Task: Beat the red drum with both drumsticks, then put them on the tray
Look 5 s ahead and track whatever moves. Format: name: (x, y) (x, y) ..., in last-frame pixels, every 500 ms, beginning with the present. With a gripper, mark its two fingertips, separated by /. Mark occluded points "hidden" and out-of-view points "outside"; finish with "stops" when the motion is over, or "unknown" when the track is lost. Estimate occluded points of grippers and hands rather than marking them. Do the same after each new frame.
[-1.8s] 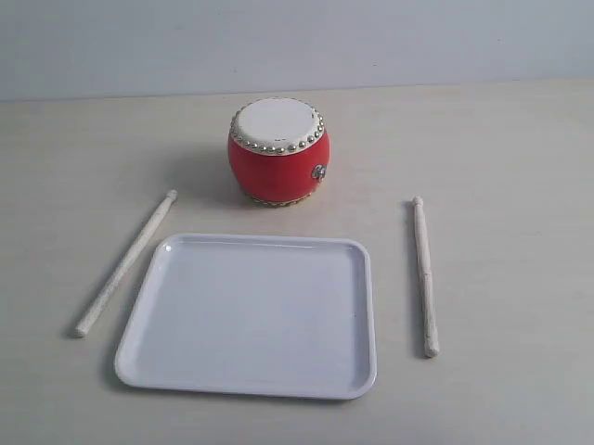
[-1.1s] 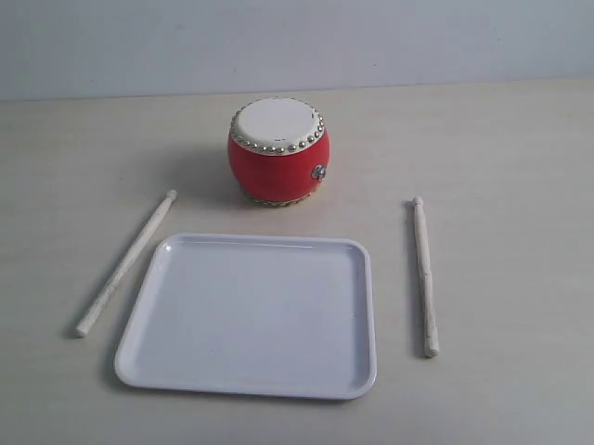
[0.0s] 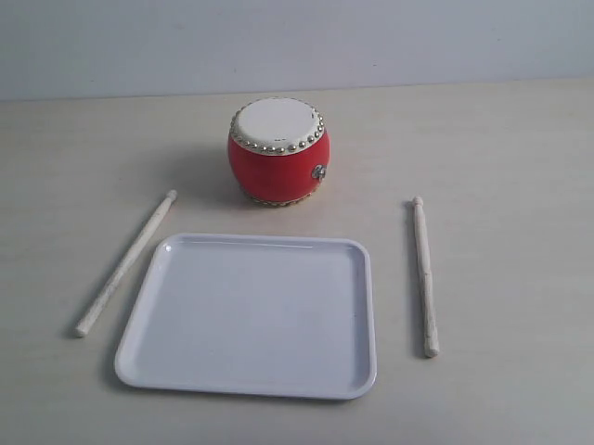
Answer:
robot's left gripper: outside outside outside outside outside outside outside outside outside outside (40, 257)/(43, 257)

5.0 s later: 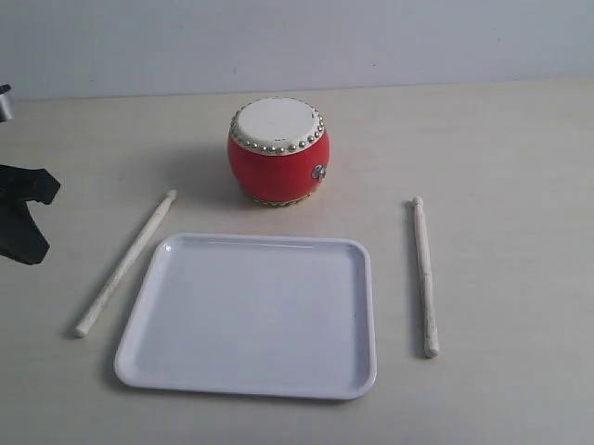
robot's left gripper: (40, 257)/(43, 257) (76, 242)/(78, 242) (76, 241)/(78, 241) (80, 243)/(82, 243) (85, 241)/(87, 241) (84, 227)/(92, 228) (84, 265)/(117, 270) (86, 274)/(119, 279) (86, 279)/(118, 285) (88, 286)/(120, 292) (88, 287)/(120, 293)
robot's right gripper: outside outside outside outside outside (581, 204)/(581, 204) (523, 247)/(524, 247) (521, 244)/(522, 244) (520, 240)/(521, 240) (519, 236)/(520, 236) (527, 233)/(527, 233)

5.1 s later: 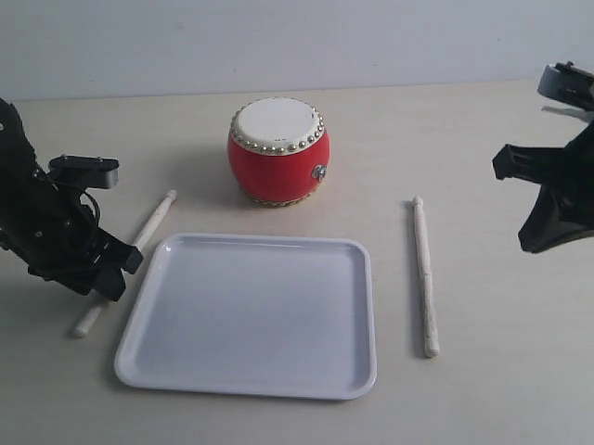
pale wooden drumstick: (126, 263) (126, 263) (126, 263) (126, 263) (126, 263) (126, 263) (126, 263) (126, 263) (127, 264) (140, 237) (174, 163)
pale wooden drumstick: (425, 276) (425, 276) (425, 276) (425, 276) (425, 276) (425, 276) (427, 277) (429, 277) (428, 262) (404, 220) (368, 200)
robot's left gripper: (89, 288)/(120, 294) (88, 294)/(120, 300) (92, 293)/(124, 298) (93, 292)/(125, 296) (93, 291)/(125, 295) (93, 290)/(125, 295) (93, 290)/(125, 295) (93, 291)/(125, 296) (90, 299)/(121, 303) (93, 307)/(107, 309) (163, 185)/(177, 190)
robot's right gripper: (523, 248)/(524, 248) (439, 268)/(440, 268) (421, 288)/(448, 289) (415, 293)/(444, 295) (418, 295)/(447, 298) (419, 302)/(448, 306) (419, 310)/(448, 314) (423, 316)/(439, 318) (421, 305)/(437, 307) (422, 268)/(438, 267) (386, 218)/(401, 213)

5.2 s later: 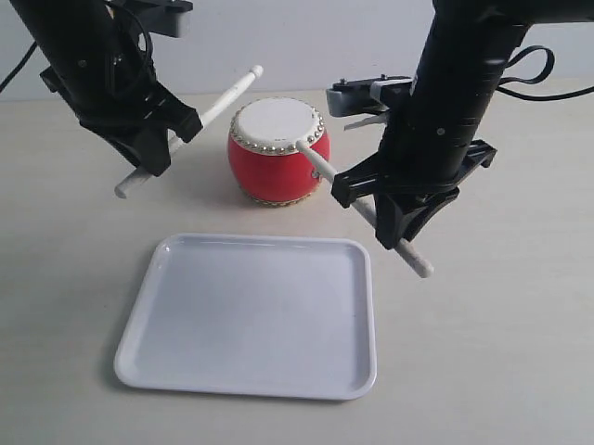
pale wooden drumstick: (188, 132) (190, 139) (191, 151) (204, 178) (208, 179) (207, 163) (206, 146) (201, 127) (195, 107) (180, 95) (122, 117)
pale wooden drumstick: (364, 209) (343, 169) (339, 157) (338, 154) (330, 166) (317, 187) (304, 208) (306, 175) (308, 143) (308, 121) (296, 143)
robot's left gripper: (149, 164)/(163, 170) (149, 169)/(163, 175) (151, 181)/(164, 187) (173, 238)/(186, 243) (166, 190)/(180, 195) (178, 248)/(190, 253) (174, 207)/(187, 212) (194, 259)/(207, 262) (181, 163)/(195, 166) (166, 155)/(181, 159) (72, 224)/(87, 232)
robot's right gripper: (385, 245)/(399, 240) (356, 199)/(370, 196) (358, 192)/(371, 187) (365, 192)/(378, 187) (344, 257)/(357, 253) (343, 188)/(357, 184) (312, 256)/(325, 255) (336, 160)/(351, 157) (319, 282)/(332, 280) (320, 169)/(333, 165) (323, 199)/(333, 193)

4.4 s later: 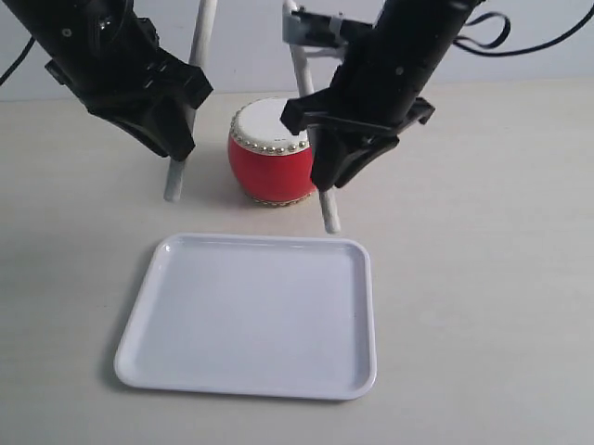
pale wooden drumstick: (191, 91) (133, 113) (76, 135) (39, 152) (35, 160) (45, 168) (46, 168) stops
pale wooden drumstick: (310, 117) (299, 139) (287, 161) (285, 168) (297, 154) (279, 196) (275, 224) (263, 211) (264, 242) (255, 256) (255, 259)
robot's left gripper: (173, 151)/(187, 155) (91, 191)/(106, 198) (57, 253)/(72, 261) (18, 240)/(36, 249) (16, 261)/(33, 270) (26, 272)/(43, 280) stops
robot's right gripper: (316, 185)/(330, 182) (324, 182)/(334, 176) (312, 237)/(320, 226) (348, 259)/(353, 246) (349, 226)/(355, 212) (333, 266)/(337, 252) (325, 285)/(329, 272) (310, 251)/(312, 238) (319, 284)/(321, 271) (310, 280)/(312, 268) (308, 277)/(310, 265)

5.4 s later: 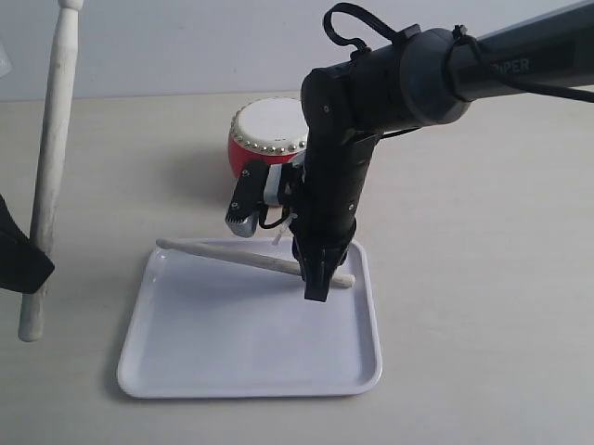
pale wooden drumstick: (50, 168) (50, 168) (72, 170) (91, 179) (105, 186) (115, 180) (131, 173) (140, 169) (140, 171) (138, 173) (150, 175)
robot's left gripper: (31, 273)/(46, 282) (31, 273)/(47, 282) (71, 279)/(86, 288) (112, 285)/(120, 287) (132, 280)/(138, 282) (146, 285)/(151, 287) (172, 283)/(176, 287) (175, 276)/(179, 279) (175, 276)/(179, 279) (176, 282)/(180, 285) (170, 279)/(186, 286)
robot's right gripper: (311, 282)/(313, 269) (313, 294)/(318, 266) (264, 317)/(284, 295) (201, 249)/(224, 248) (153, 189)/(175, 190) (144, 190)/(178, 192) (140, 199)/(173, 198) (109, 240)/(147, 230) (99, 210)/(134, 207) (121, 214)/(132, 212) (123, 211)/(135, 210)

